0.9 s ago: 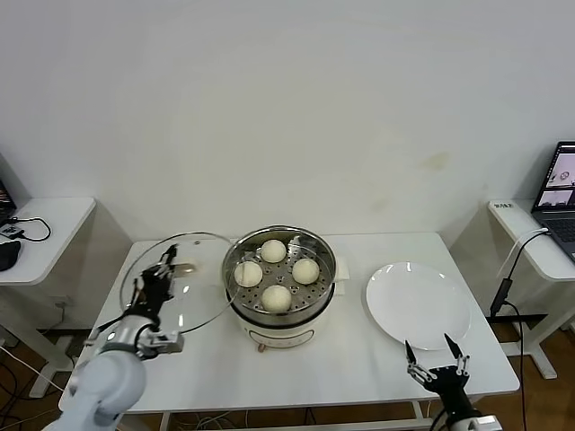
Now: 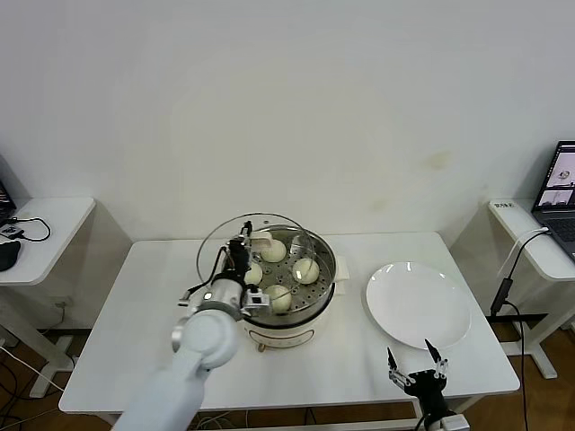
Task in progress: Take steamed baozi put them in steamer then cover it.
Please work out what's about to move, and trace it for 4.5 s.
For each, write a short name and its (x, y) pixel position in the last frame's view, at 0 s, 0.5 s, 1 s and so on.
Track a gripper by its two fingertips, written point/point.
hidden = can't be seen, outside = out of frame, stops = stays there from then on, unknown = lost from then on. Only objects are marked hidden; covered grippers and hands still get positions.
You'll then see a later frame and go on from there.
glass steamer lid: (256, 259) (279, 265) stops
robot's left gripper: (248, 224)/(249, 227) (275, 230)/(275, 233) (280, 236)/(281, 239) (278, 238)/(278, 240) (277, 236)/(277, 238) (280, 232)/(282, 246) (276, 235)/(282, 263) (234, 259)/(265, 285) (161, 306)/(205, 314) (131, 340)/(175, 340)
robot's right gripper: (427, 340)/(391, 347) (424, 343)/(388, 350) (423, 345)/(388, 352) (422, 347)/(386, 354) (420, 348)/(385, 355) (419, 348)/(384, 356) (419, 352)/(384, 360) (425, 352)/(389, 362) (422, 354)/(386, 364) (417, 351)/(381, 361)

